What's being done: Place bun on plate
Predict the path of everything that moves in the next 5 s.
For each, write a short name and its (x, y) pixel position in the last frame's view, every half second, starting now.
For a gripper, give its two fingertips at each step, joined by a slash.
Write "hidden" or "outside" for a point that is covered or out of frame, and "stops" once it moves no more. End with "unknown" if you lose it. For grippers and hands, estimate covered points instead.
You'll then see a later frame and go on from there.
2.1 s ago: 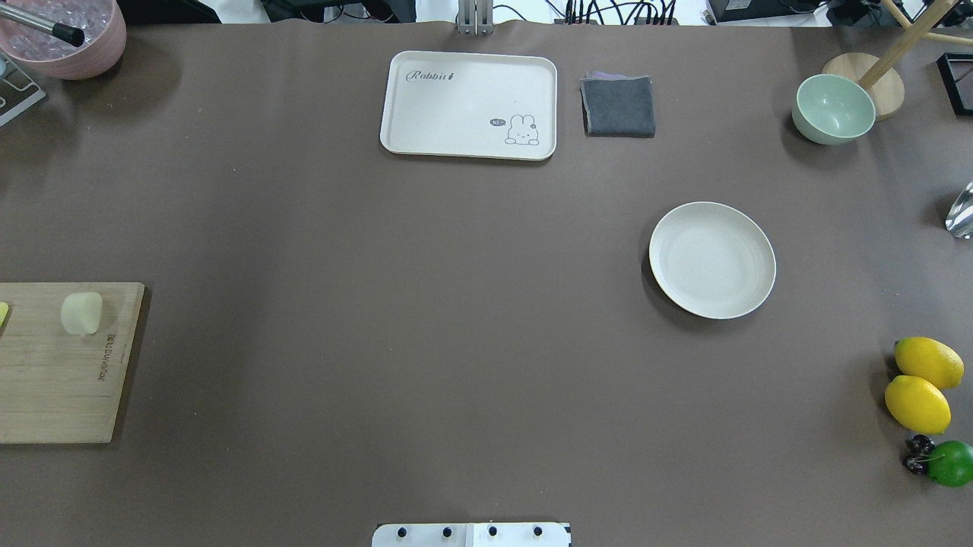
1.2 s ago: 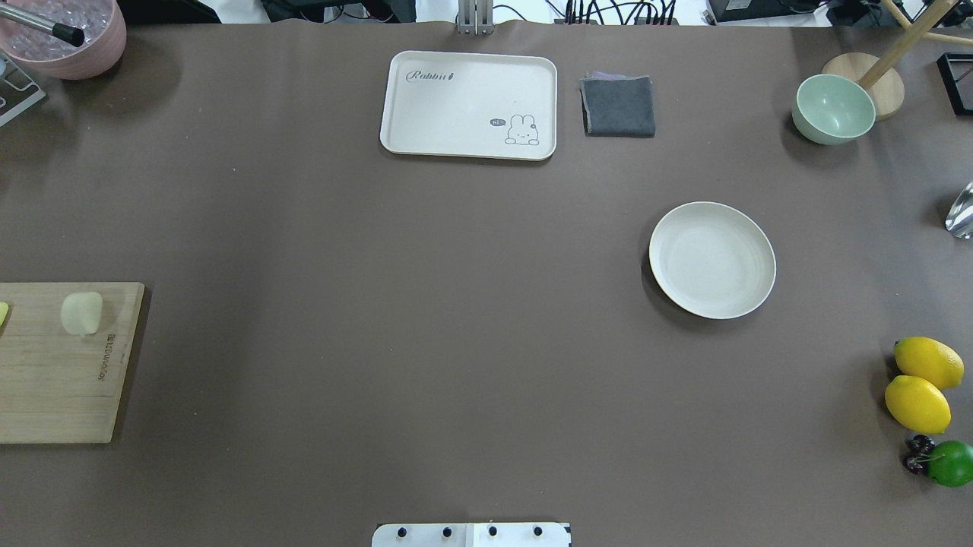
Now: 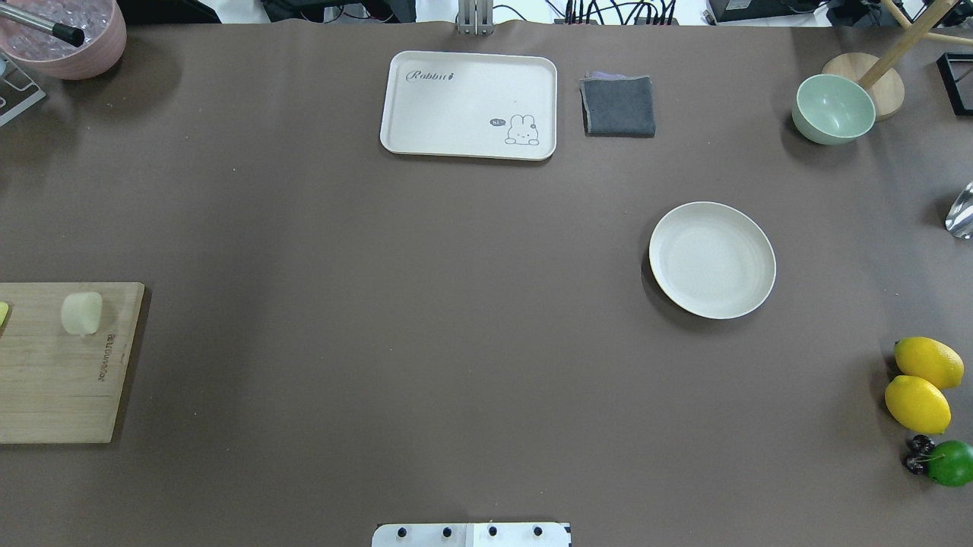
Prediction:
round white plate: (711, 260) (711, 260) (711, 260) (711, 260) (711, 260) (711, 260) (708, 259) (703, 259) (695, 257) (678, 251) (635, 232)
robot's right gripper: outside outside outside (955, 197)/outside (842, 229)/(897, 227) (777, 267)/(825, 268) (738, 274)/(785, 277) (745, 273)/(771, 275) (752, 267)/(756, 268) (740, 257)/(742, 257) (677, 230)/(679, 230)

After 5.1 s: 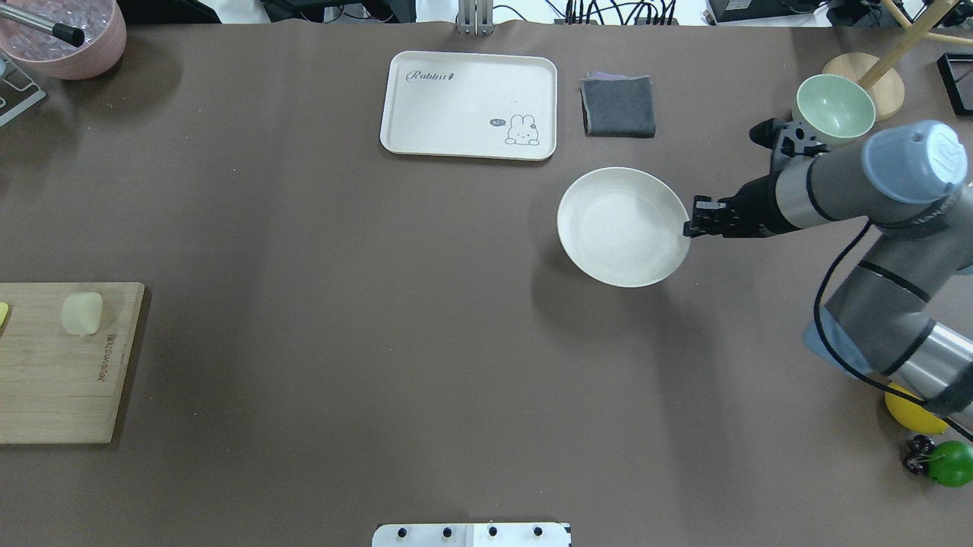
round white plate: (623, 226) (495, 253) (476, 267) (469, 280) (462, 293) stops
robot's left gripper: outside outside outside outside (19, 191)/(71, 187) (49, 255)/(103, 251) (27, 299)/(82, 298) (63, 308)/(113, 306) (77, 311)/(104, 311) (79, 310)/(95, 311) (92, 306)/(97, 307)
robot's right gripper: (648, 226)/(650, 227) (552, 250)/(554, 250) (525, 280)/(527, 280) (515, 288)/(527, 289) (517, 252)/(566, 262) (546, 219)/(603, 235) (550, 216)/(608, 232) stops

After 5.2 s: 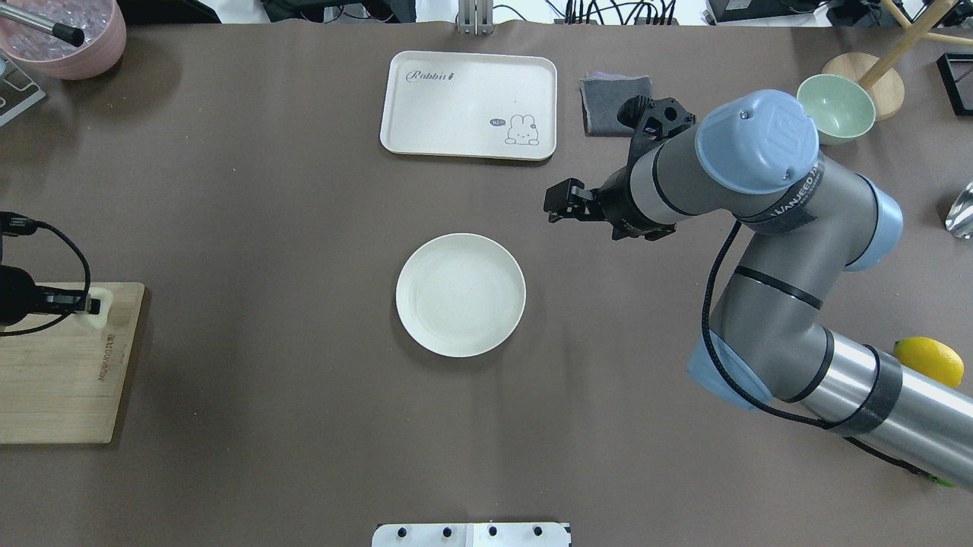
pale steamed bun: (93, 310) (136, 264) (200, 224) (313, 239) (412, 278) (464, 294) (476, 299) stops
robot's left gripper: (88, 300)/(92, 299) (111, 272)/(117, 271) (191, 213)/(201, 213) (317, 233)/(329, 231) (407, 286)/(420, 283) (453, 296)/(466, 293) (451, 302)/(483, 295) (442, 297)/(497, 284) (368, 211)/(429, 210) (255, 137)/(314, 139) (65, 96)/(131, 110)
robot's right gripper: (553, 216)/(611, 232) (556, 216)/(613, 232) (558, 218)/(615, 234) (561, 217)/(619, 233) (610, 208)/(667, 220) (759, 201)/(816, 203) (874, 215)/(930, 215) (903, 214)/(959, 217) (942, 227)/outside outside outside

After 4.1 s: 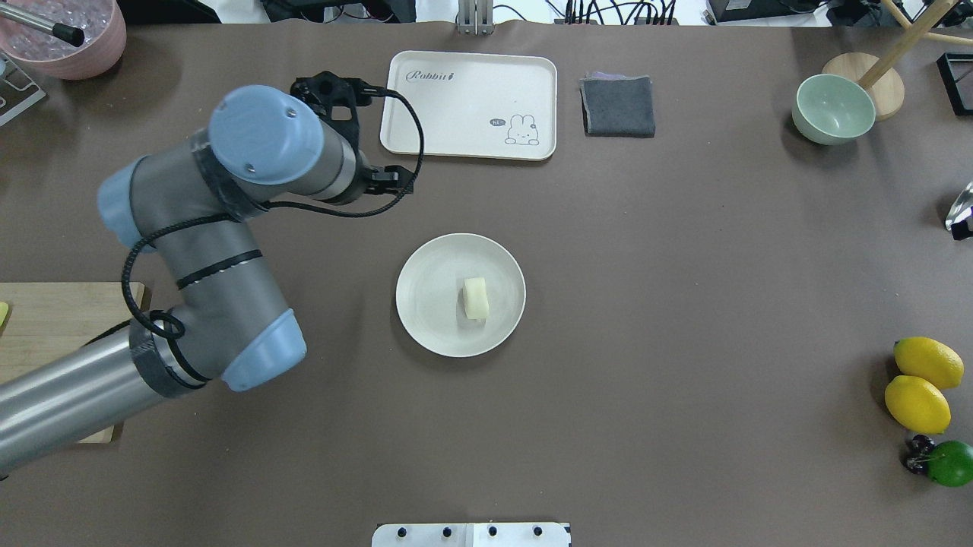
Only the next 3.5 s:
robot's left gripper: (338, 187)/(398, 188) (217, 121)/(277, 124) outside/(68, 109) outside outside stops
robot's right gripper: (953, 233)/outside outside outside outside outside outside outside outside

